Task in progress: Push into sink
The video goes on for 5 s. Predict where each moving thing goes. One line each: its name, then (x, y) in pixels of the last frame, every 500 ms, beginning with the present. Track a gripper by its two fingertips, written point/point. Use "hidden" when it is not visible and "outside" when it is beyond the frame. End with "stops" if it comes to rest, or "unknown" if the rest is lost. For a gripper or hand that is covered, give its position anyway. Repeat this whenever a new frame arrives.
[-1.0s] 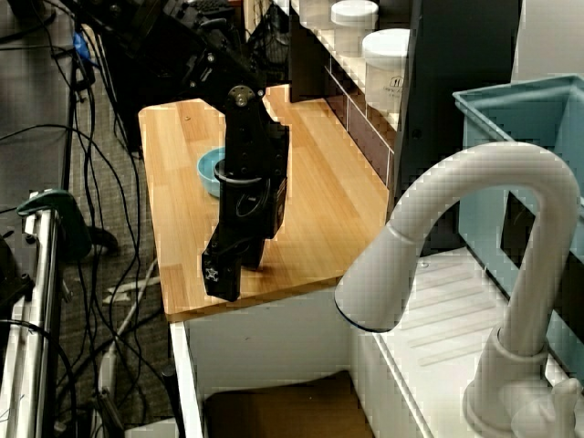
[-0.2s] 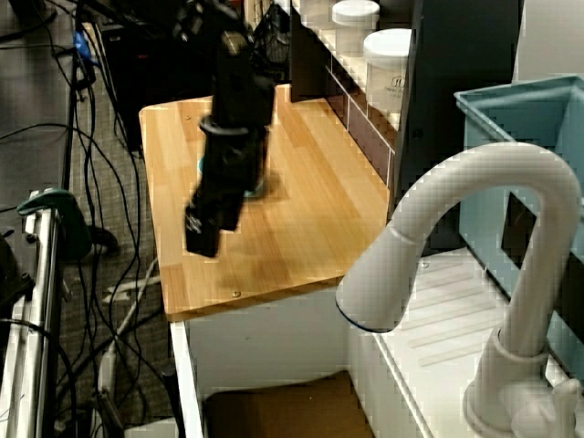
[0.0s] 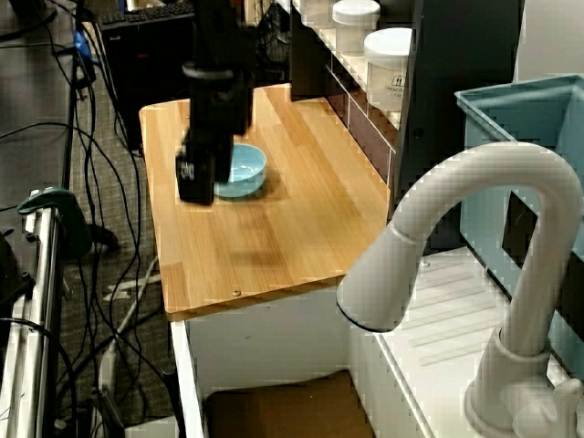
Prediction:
light blue bowl: (233, 172) (233, 172) (233, 172) (234, 172) (235, 173) (241, 201) (264, 226) (286, 253) (287, 281) (320, 397) (325, 396)
black robot gripper: (217, 183)/(224, 183) (207, 149)/(215, 149) (208, 147)/(215, 146) (228, 167)/(235, 167) (248, 188)/(255, 187) (247, 215)/(254, 215) (277, 238)/(285, 237) (289, 272)/(297, 272) (286, 296)/(293, 297) (288, 337)/(295, 339) (293, 328)/(300, 330)

